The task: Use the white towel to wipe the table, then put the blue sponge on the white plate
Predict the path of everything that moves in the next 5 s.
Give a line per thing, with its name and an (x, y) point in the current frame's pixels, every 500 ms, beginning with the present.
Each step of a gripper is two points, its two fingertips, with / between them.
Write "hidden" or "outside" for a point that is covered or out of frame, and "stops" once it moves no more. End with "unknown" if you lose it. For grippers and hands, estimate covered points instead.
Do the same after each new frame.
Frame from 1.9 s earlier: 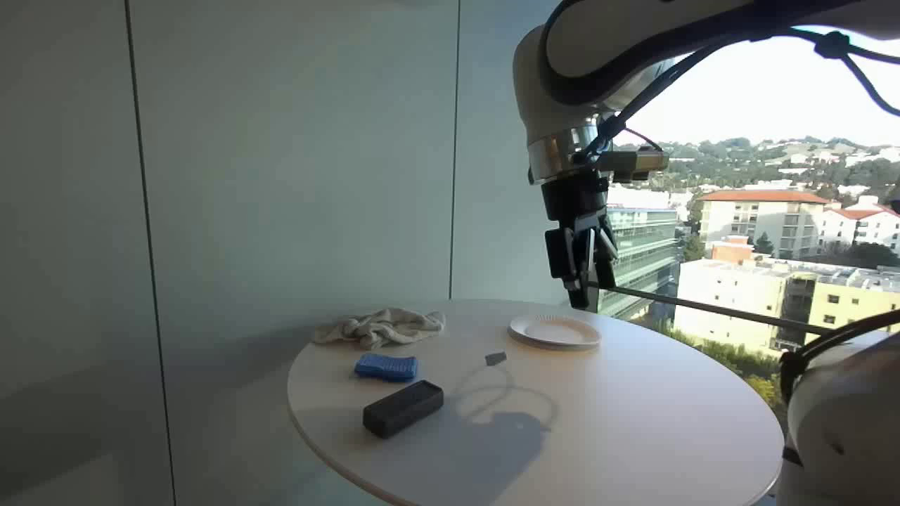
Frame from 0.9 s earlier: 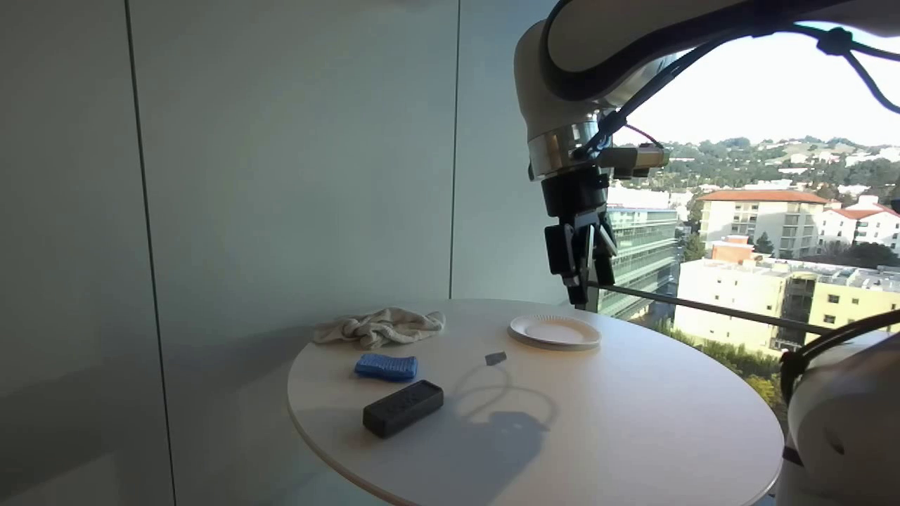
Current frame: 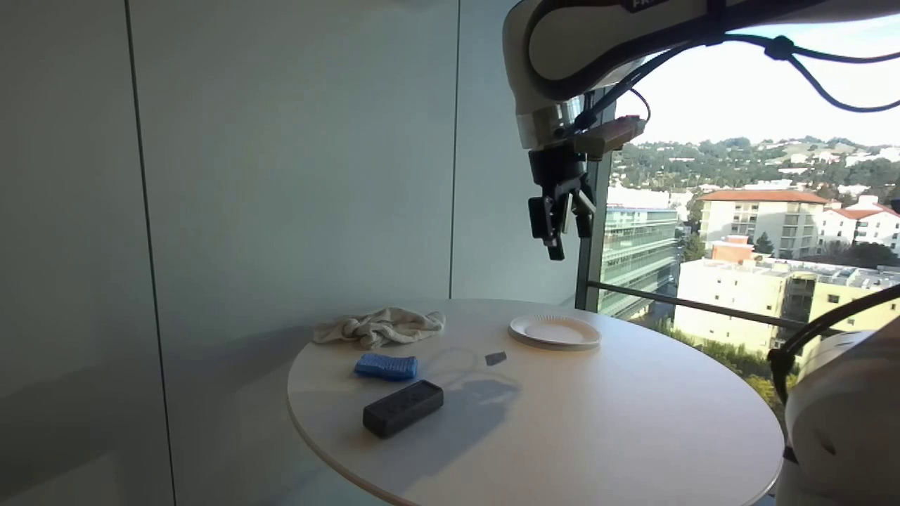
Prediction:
white towel: (382, 329) (382, 329) (382, 329) (382, 329) (382, 329) (382, 329) (393, 325) (406, 321) (466, 316) (483, 340) (483, 355)
gripper: (585, 237)/(559, 258) (542, 210)/(520, 229) (479, 232)/(464, 249) (439, 263)/(427, 280) (412, 278)/(400, 294) (409, 321)/(399, 335) (408, 327)/(402, 336) (429, 310)/(427, 312) (481, 283)/(478, 284) (504, 311)/(501, 312) (498, 367)/(495, 369)

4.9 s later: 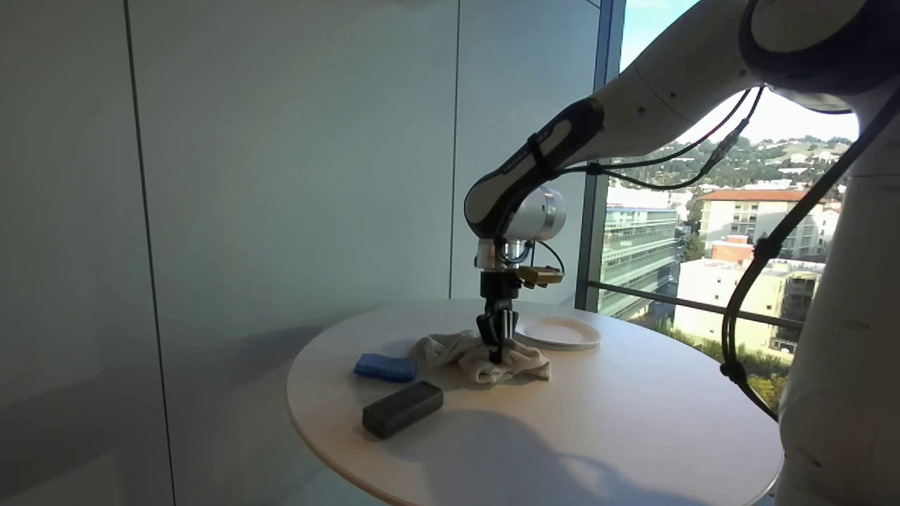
white towel: (485, 357) (472, 345) (456, 339) (449, 338) (478, 358) (510, 379) (499, 351) (483, 338) (481, 343) (482, 355) (507, 353)
gripper: (499, 362)/(496, 363) (483, 344)/(480, 345) (472, 312)/(469, 314) (461, 343)/(458, 344) (487, 370)/(483, 371) (520, 392)/(514, 393) (529, 327)/(524, 329) (468, 319)/(464, 320) (463, 353)/(459, 354) (466, 365)/(461, 366) (506, 377)/(501, 379)

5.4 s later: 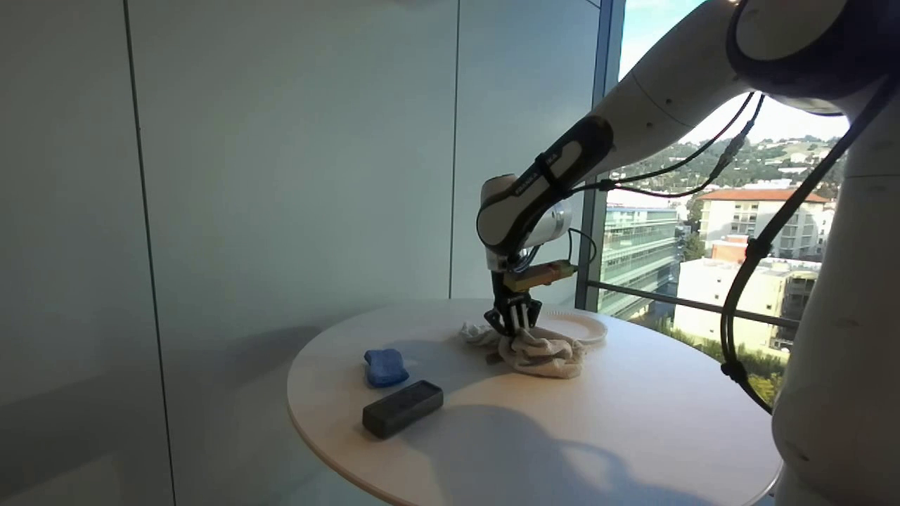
white towel: (529, 350) (494, 330) (470, 296) (429, 291) (409, 307) (404, 323) stops
gripper: (519, 348)/(515, 350) (473, 306)/(470, 308) (472, 255)/(469, 257) (434, 231)/(431, 234) (408, 274)/(403, 279) (424, 259)/(410, 274) (462, 248)/(445, 259) (468, 284)/(456, 295) (442, 290)/(436, 304) (397, 305)/(396, 323) (391, 339)/(393, 356)

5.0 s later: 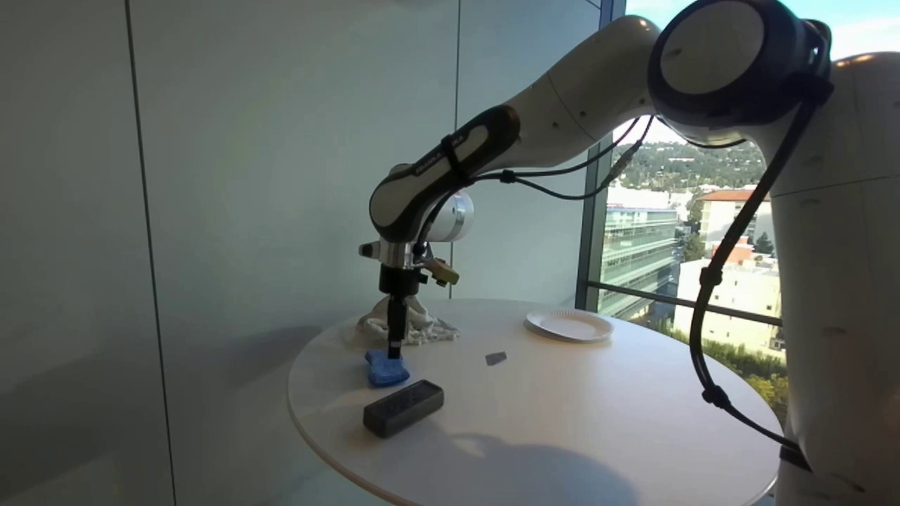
blue sponge: (385, 368) (384, 368) (384, 368) (384, 368) (385, 368) (388, 366) (393, 364) (395, 362) (390, 356) (428, 327) (467, 299)
gripper: (391, 339)/(393, 356) (392, 349)/(388, 365) (392, 343)/(381, 359) (408, 352)/(389, 369) (391, 354)/(364, 362) (400, 355)/(373, 370) (397, 354)/(376, 372) (397, 354)/(381, 367) (391, 356)/(386, 359) (396, 328)/(394, 329) (441, 286)/(439, 287)

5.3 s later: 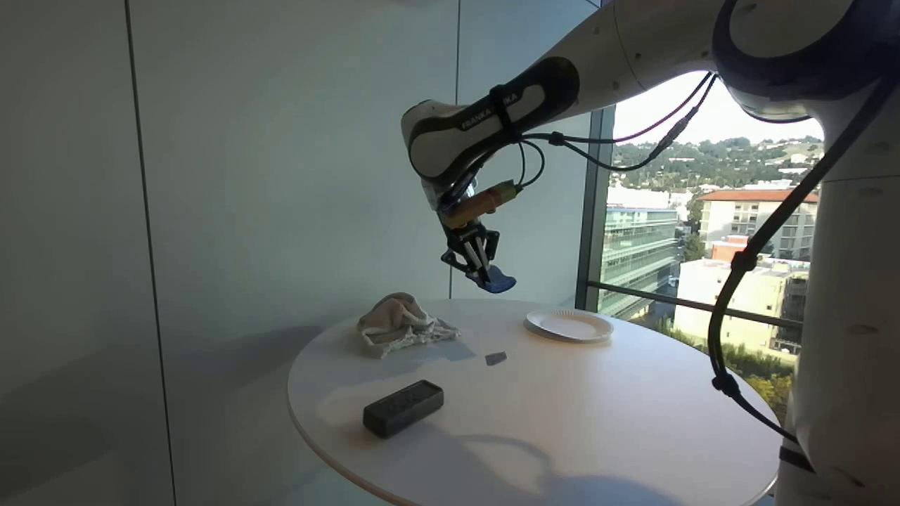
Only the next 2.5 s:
blue sponge: (492, 280) (552, 276) (577, 271) (568, 270) (559, 287) (544, 318)
gripper: (485, 282)/(483, 283) (548, 280)/(547, 282) (581, 276)/(579, 277) (561, 273)/(559, 274) (559, 281)/(553, 285) (543, 276)/(520, 287)

